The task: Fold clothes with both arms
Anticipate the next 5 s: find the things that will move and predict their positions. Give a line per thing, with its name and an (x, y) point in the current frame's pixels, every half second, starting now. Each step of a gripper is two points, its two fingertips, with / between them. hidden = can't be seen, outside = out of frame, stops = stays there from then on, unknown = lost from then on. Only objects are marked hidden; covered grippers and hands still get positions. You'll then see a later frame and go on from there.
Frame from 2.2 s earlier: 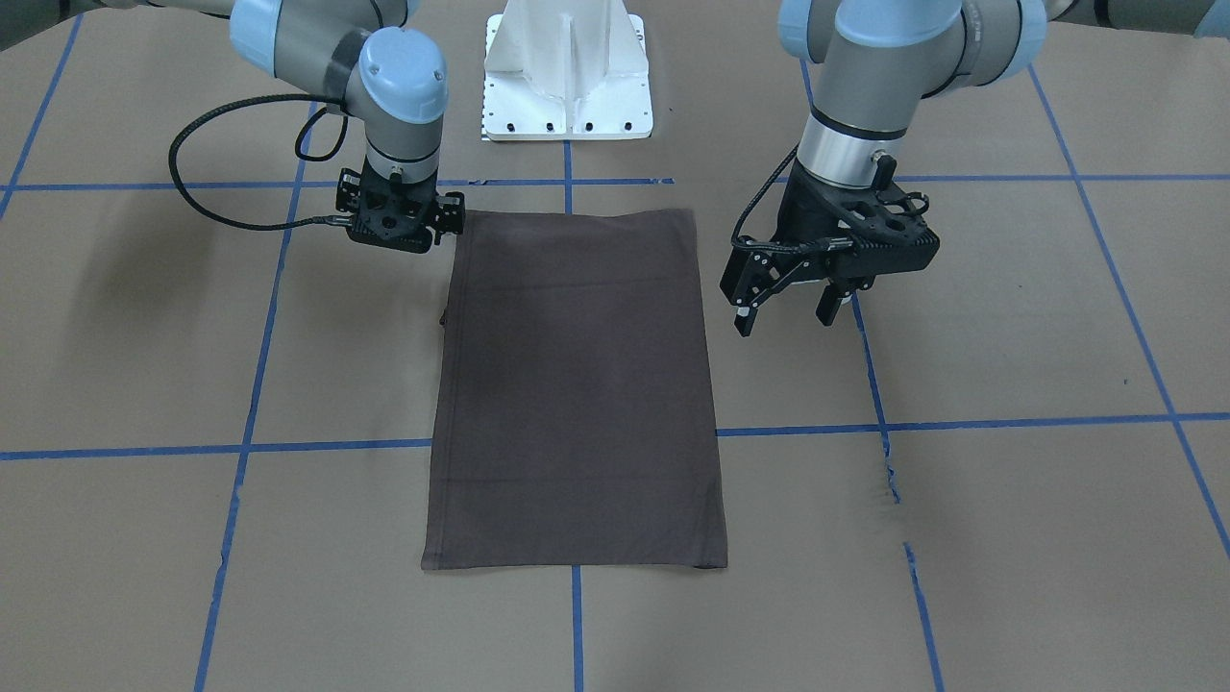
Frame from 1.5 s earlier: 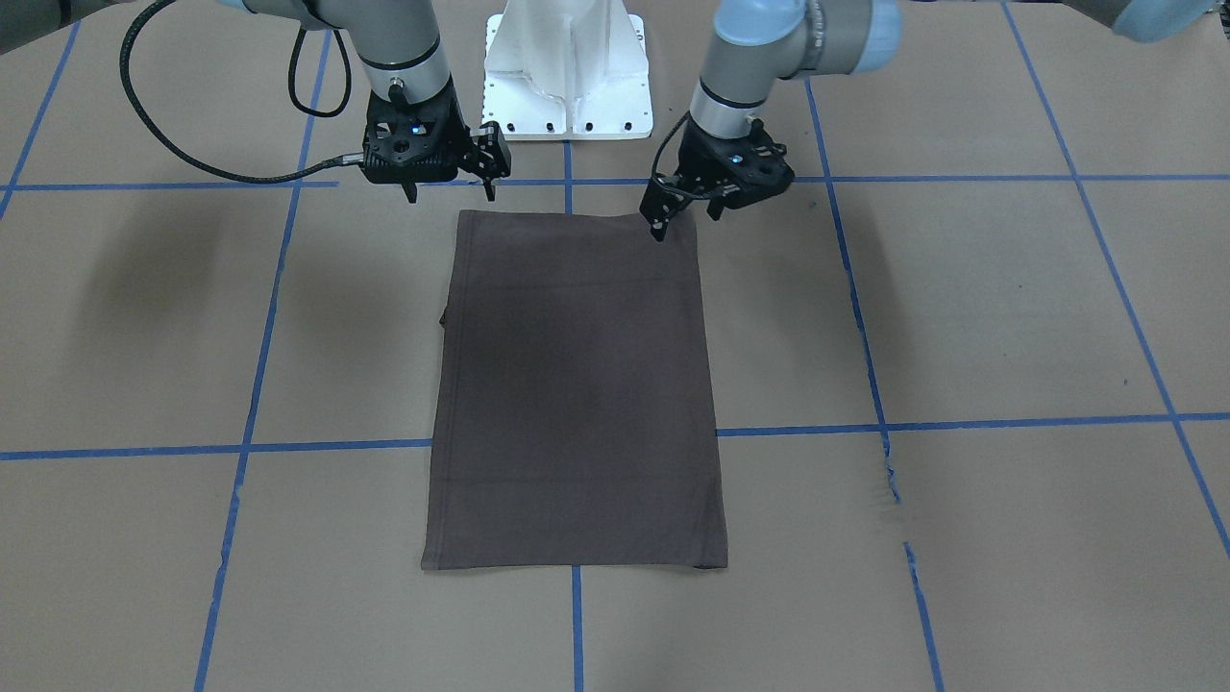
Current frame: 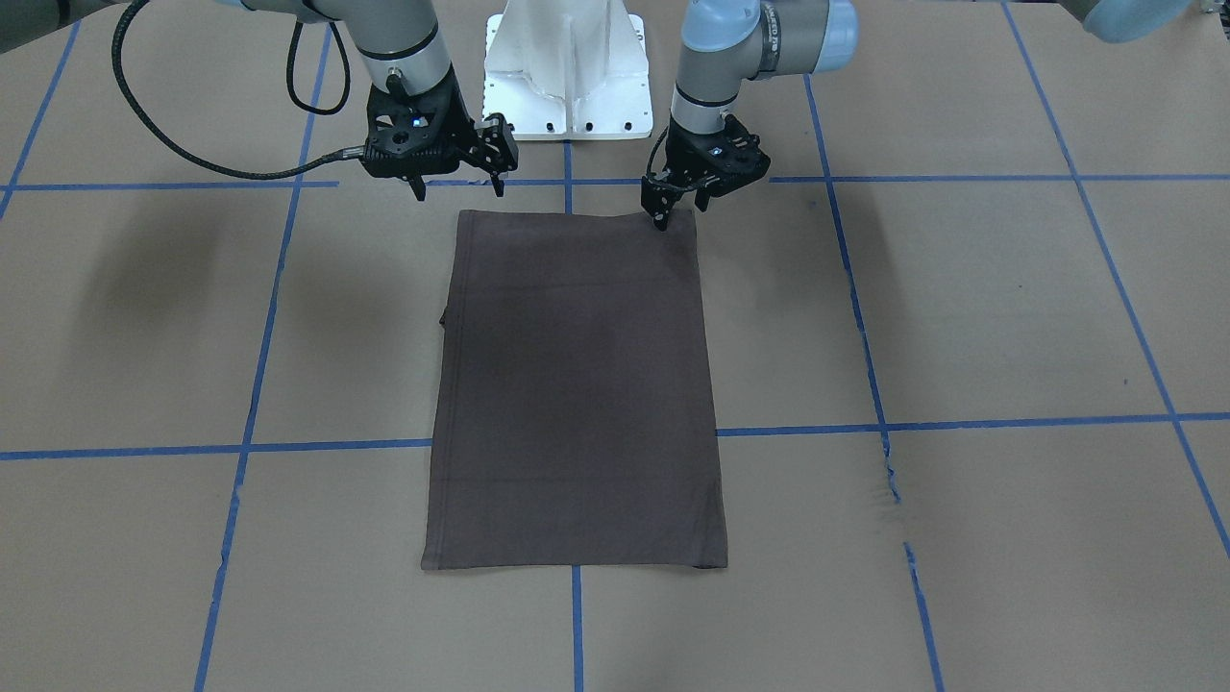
dark brown cloth: (577, 383) (577, 381) (578, 379) (578, 378) (578, 375) (578, 375) (578, 375) (578, 374) (578, 373) (578, 373) (587, 337)
robot's left gripper: (697, 213)/(662, 229) (685, 224)/(677, 227) (678, 219)/(675, 220) (674, 203)/(672, 204) (674, 200)/(671, 201) (673, 199)/(670, 200) (672, 200)/(670, 201) (674, 201)/(671, 202) (675, 203)/(672, 203) (673, 198)/(671, 199) (663, 159)/(660, 160)
robot's right gripper: (497, 193)/(426, 197) (495, 194)/(424, 198) (492, 196)/(421, 198) (513, 183)/(450, 171) (518, 207)/(469, 181) (514, 235)/(472, 204) (509, 237)/(469, 206) (506, 233)/(478, 211) (501, 227)/(500, 226) (505, 225)/(504, 224) (498, 189)/(497, 188)

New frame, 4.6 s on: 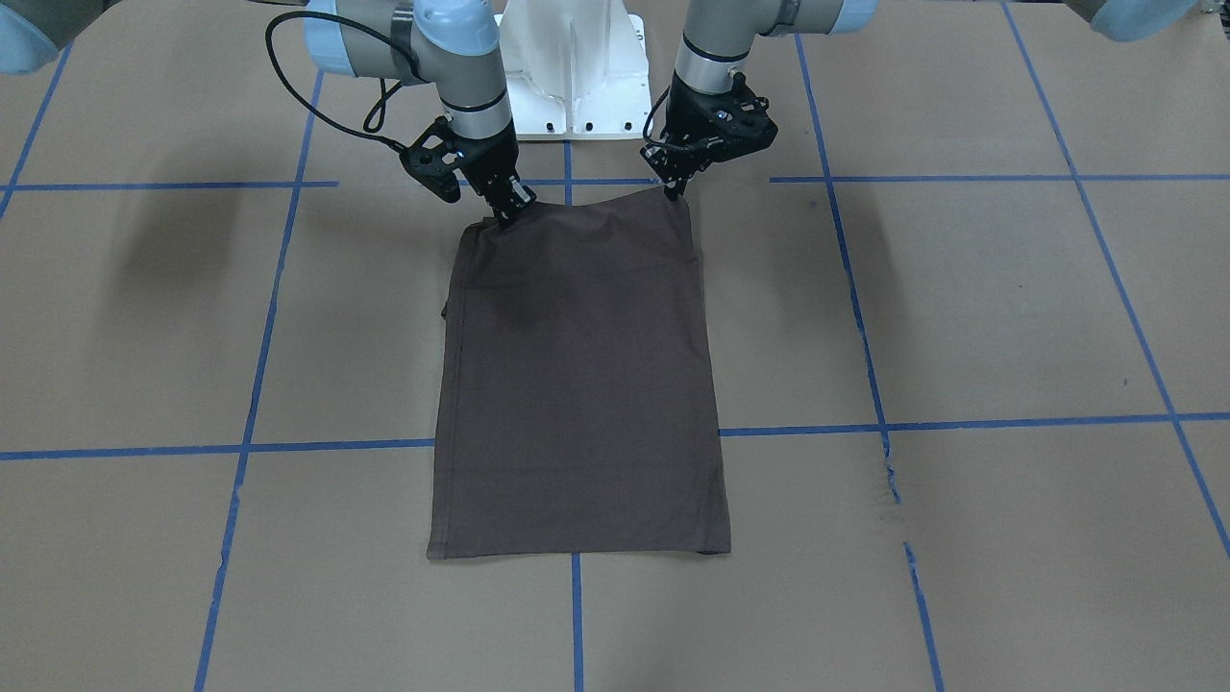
dark brown cloth: (578, 373) (590, 326) (600, 303) (607, 332) (613, 359) (615, 378) (610, 390) stops
robot's left gripper: (671, 194)/(669, 195) (663, 142)/(660, 142) (660, 108)/(657, 108) (691, 178)/(688, 178) (716, 275)/(714, 276) (726, 346)/(723, 347) (829, 487)/(792, 505) (884, 488)/(821, 510) (1110, 435)/(1032, 440) outside outside
robot's right gripper: (505, 219)/(504, 218) (497, 180)/(495, 179) (497, 180)/(495, 179) (508, 241)/(506, 240) (531, 326)/(530, 325) (547, 395)/(545, 393) (526, 500)/(496, 480) (474, 557)/(408, 518) (163, 521)/(82, 501) outside outside

